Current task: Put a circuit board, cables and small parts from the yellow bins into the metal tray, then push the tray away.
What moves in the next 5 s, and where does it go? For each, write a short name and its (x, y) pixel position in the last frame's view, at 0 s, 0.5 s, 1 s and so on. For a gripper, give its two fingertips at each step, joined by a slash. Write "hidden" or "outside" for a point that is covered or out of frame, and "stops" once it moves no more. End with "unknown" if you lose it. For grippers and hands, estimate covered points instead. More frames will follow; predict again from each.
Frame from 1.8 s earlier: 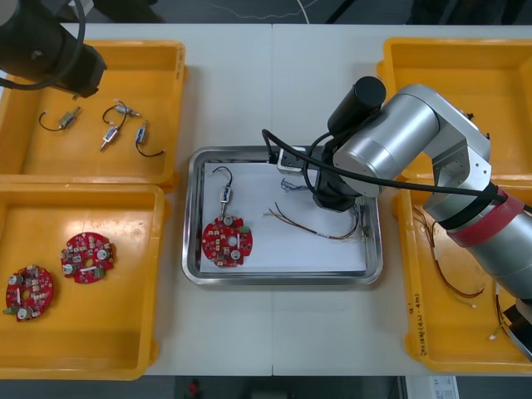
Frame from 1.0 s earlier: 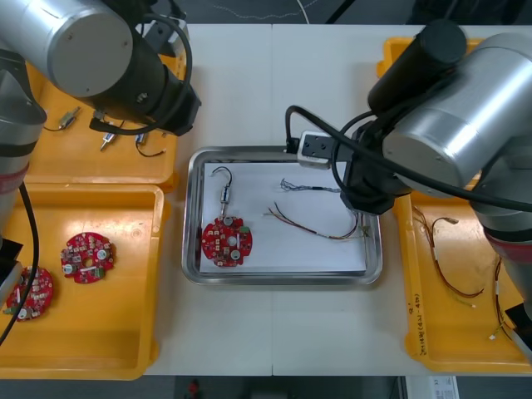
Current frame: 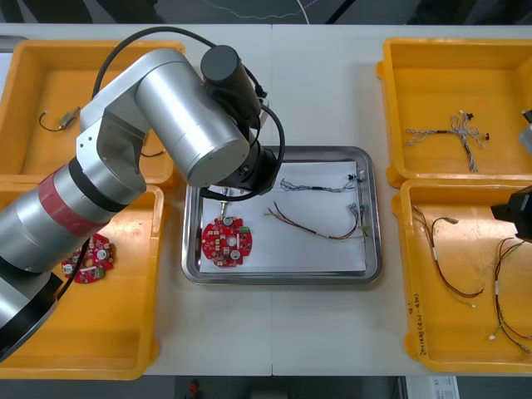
robot's left gripper: (256, 179)/(248, 177) (254, 187)/(247, 185) (258, 191)/(243, 187) (261, 192)/(237, 185) (235, 157)/(206, 155) (166, 130)/(136, 134) (96, 155)/(66, 161) (57, 174)/(27, 180) (34, 198)/(1, 204) (32, 208)/outside (32, 208)/outside
robot's right gripper: (493, 210)/(523, 197) (511, 233)/outside (520, 238)/outside (527, 234)/outside (526, 231)/outside (480, 225)/(508, 218) (379, 231)/(398, 210) (326, 270)/(334, 239) (291, 289)/(295, 258) (284, 298)/(285, 269) (280, 295)/(282, 267)

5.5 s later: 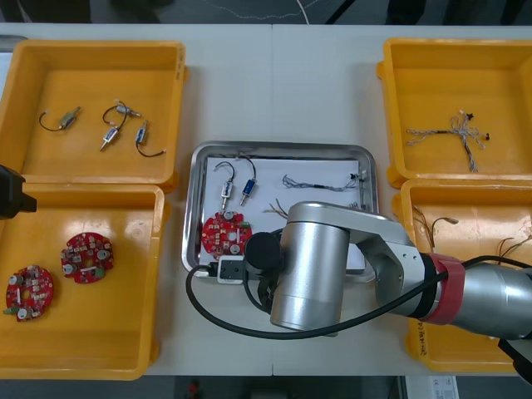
metal tray: (281, 210) (278, 180) (274, 150) (276, 128) (278, 105) (279, 90) (280, 88) stops
blue solenoid with black wire: (249, 184) (247, 155) (245, 127) (247, 106) (250, 84) (251, 71) (251, 69) stops
silver solenoid with black wire: (227, 186) (226, 158) (224, 130) (227, 108) (230, 86) (232, 72) stops
red round circuit board: (226, 236) (224, 204) (221, 173) (225, 150) (228, 126) (230, 111) (231, 110) stops
grey twisted cable: (321, 184) (317, 157) (313, 130) (314, 109) (315, 87) (316, 75) hidden hidden hidden (315, 67) (315, 67)
red, black and yellow cable: (320, 224) (315, 194) (310, 165) hidden hidden hidden hidden hidden hidden (313, 97) (313, 97)
robot's right gripper: (278, 280)/(279, 272) (274, 251)/(274, 243) (271, 210)/(271, 203) (271, 171)/(271, 164) (271, 151)/(272, 145) (275, 142)/(275, 136) (277, 137)/(278, 126) (270, 153)/(272, 127) (286, 165)/(291, 136) (335, 170)/(348, 138) (412, 193)/(437, 172)

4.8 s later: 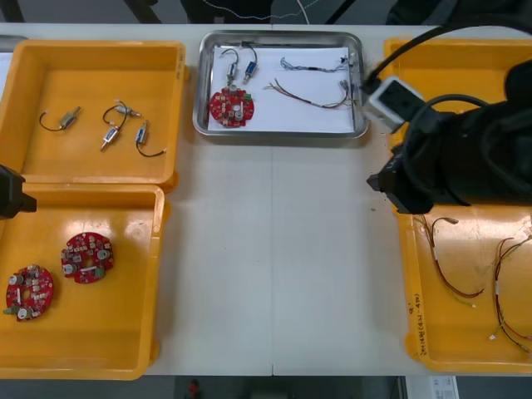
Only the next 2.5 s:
robot's right gripper: (370, 182)/(391, 156) (468, 196)/(499, 184) (520, 216)/outside outside outside outside

